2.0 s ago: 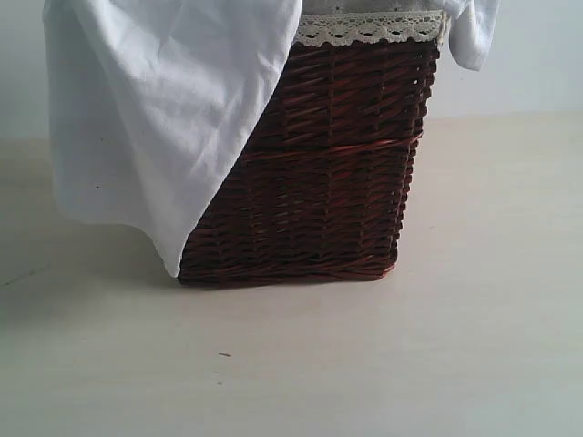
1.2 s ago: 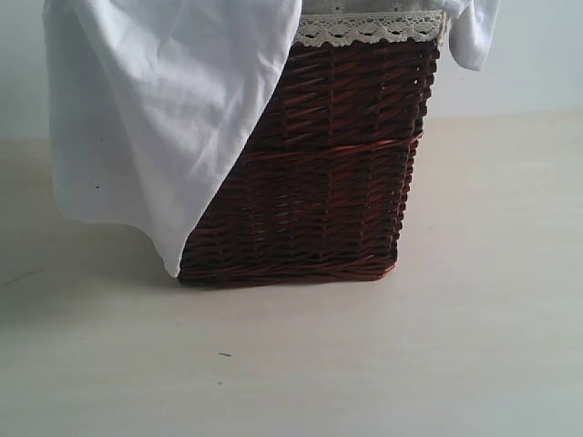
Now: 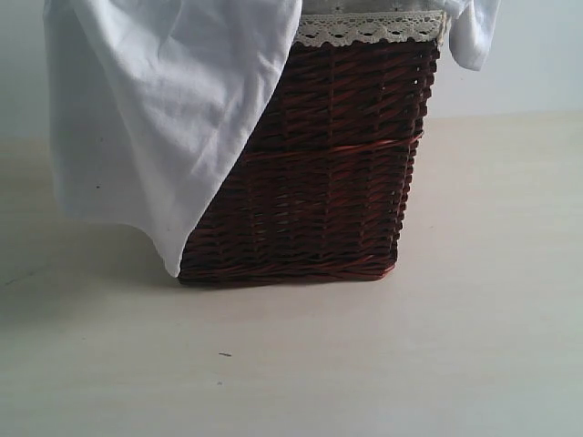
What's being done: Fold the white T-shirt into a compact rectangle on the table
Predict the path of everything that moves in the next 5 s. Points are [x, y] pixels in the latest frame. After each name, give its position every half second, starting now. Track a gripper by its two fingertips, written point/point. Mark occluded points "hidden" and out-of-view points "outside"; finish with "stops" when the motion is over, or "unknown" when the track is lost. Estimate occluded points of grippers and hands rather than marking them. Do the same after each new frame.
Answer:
white T-shirt: [178, 96] [178, 96] [178, 96] [178, 96] [178, 96] [178, 96] [175, 96] [184, 83] [173, 47] [196, 27] [466, 87]
dark wicker basket: [287, 137] [287, 137] [287, 137] [287, 137] [287, 137] [287, 137] [283, 134] [282, 139] [280, 147] [278, 150] [273, 151]
robot's right gripper: outside outside outside [399, 129]/[400, 129] [232, 191]/[261, 175] [197, 111]/[231, 102] [201, 112]/[202, 112] outside outside outside outside

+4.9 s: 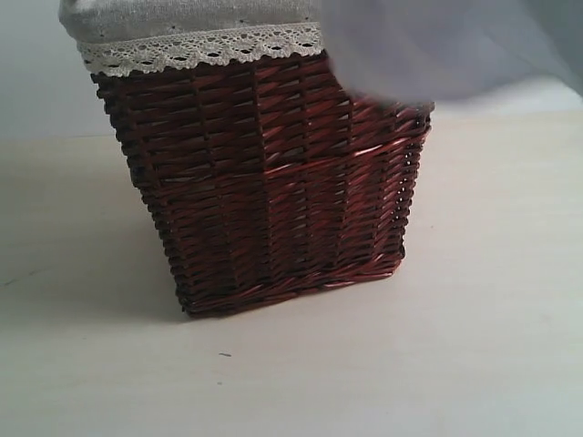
white T-shirt: [451, 47] [527, 246] [429, 258] [343, 267] [307, 258] [290, 251] [351, 256] [411, 260] [469, 274] [514, 323] [558, 371]
dark wicker basket: [273, 151] [273, 151] [273, 151] [274, 147] [277, 127] [279, 111] [279, 113] stops
robot's right gripper: outside outside outside [281, 78]/[281, 77] [244, 19]/[245, 18] outside outside outside outside outside outside

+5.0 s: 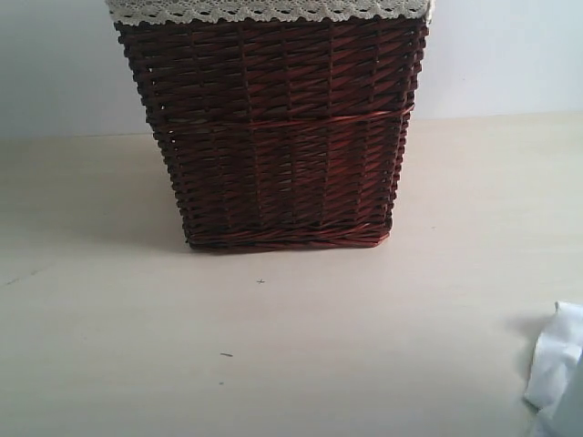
white T-shirt: [558, 371] [446, 327] [387, 329] [378, 341] [378, 341] [378, 341] [399, 307] [410, 292] stops
robot's right gripper: outside [399, 7]/[399, 6] [264, 110]/[274, 90] [335, 104]/[334, 55] [496, 401]/[484, 348] [462, 369]/[463, 349] [479, 230]/[479, 228] [467, 200]/[494, 169] [500, 351]/[505, 303] [476, 317]/[476, 317] [533, 363]/[540, 338]

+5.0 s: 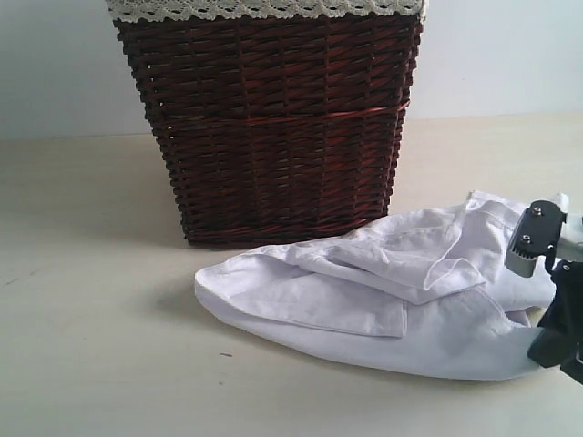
white T-shirt: [410, 293] [419, 298] [408, 283] [391, 318] [380, 342] [376, 348] [373, 351] [373, 349] [369, 342] [369, 348] [369, 353]
robot's right gripper: [533, 363]/[540, 338] [427, 230]/[427, 227] [415, 168]/[416, 166] [455, 268]/[455, 265] [401, 372]/[401, 368] [373, 399]/[381, 311] [376, 236]/[417, 223] [348, 304]/[381, 303] [317, 218]/[318, 219] [190, 263]/[192, 263] [141, 192]/[189, 160]

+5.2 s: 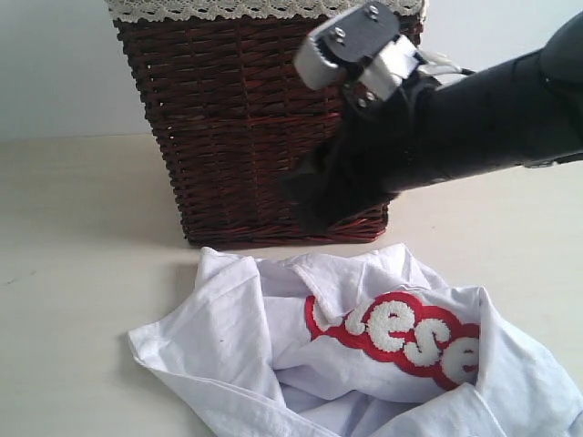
white T-shirt: [369, 355] [369, 355] [394, 343] [424, 329] [424, 336] [427, 326] [427, 325] [425, 326] [424, 328] [424, 328] [410, 337]
robot's right gripper: [279, 193]/[300, 175] [401, 282]/[422, 263] [425, 257]/[430, 254] [496, 161]/[502, 159] [394, 263]/[396, 258] [447, 198]/[451, 194] [509, 141]/[553, 114] [412, 261]/[419, 249] [319, 395]/[339, 371] [322, 421]/[323, 419] [171, 337]/[172, 336]

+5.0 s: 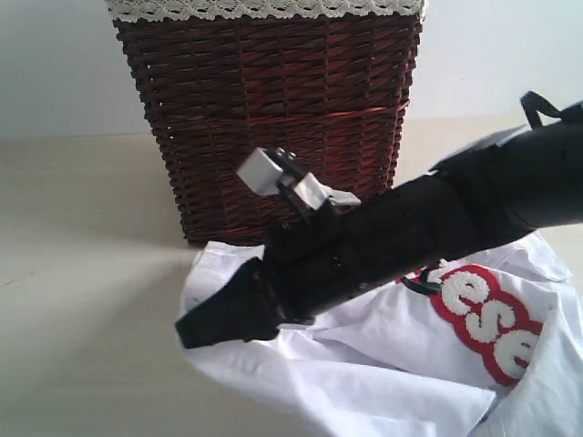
white T-shirt: [410, 337] [373, 351] [370, 350] [367, 349] [365, 346] [368, 338] [369, 335] [369, 335] [385, 331] [401, 326] [401, 326]
robot's right gripper: [171, 337]/[172, 336] [79, 356]/[117, 306] [440, 259]/[445, 224] [464, 273]/[462, 231] [466, 258]/[466, 256] [473, 143]/[474, 141] [455, 125]/[492, 95] [518, 355]/[519, 311] [552, 328]/[554, 325] [552, 274]/outside outside

